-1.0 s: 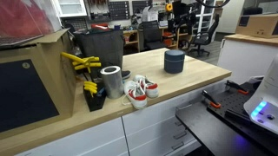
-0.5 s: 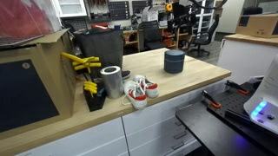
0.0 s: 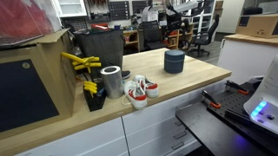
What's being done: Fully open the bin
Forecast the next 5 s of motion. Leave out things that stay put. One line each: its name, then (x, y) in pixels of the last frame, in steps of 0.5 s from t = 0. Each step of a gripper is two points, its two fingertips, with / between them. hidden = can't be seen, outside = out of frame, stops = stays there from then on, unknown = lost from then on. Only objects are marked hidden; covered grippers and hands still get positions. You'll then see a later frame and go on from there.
dark blue bin lid: (175, 53) (175, 53) (175, 53) (175, 53) (175, 53) (174, 52) (173, 49) (171, 46) stops
gripper: (183, 39)/(169, 43) (174, 44)/(166, 45) (172, 47)/(172, 47) (176, 49)/(176, 49) (178, 54)/(178, 54) (178, 54)/(178, 54) (172, 46)/(172, 46) (167, 41)/(167, 41) (161, 42)/(161, 42) (156, 40)/(156, 40) (161, 40)/(161, 40)

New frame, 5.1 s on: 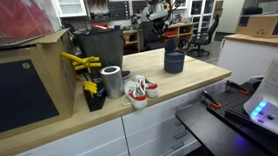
gripper: (162, 39)/(162, 39) (166, 39)/(166, 39) (169, 43)/(169, 43) (173, 43)/(172, 43) (172, 42)/(172, 42) (169, 35)/(169, 35) (168, 25)/(168, 25) (170, 19)/(169, 19) (170, 13)/(170, 13) (171, 6)/(170, 6) (176, 3)/(176, 3)

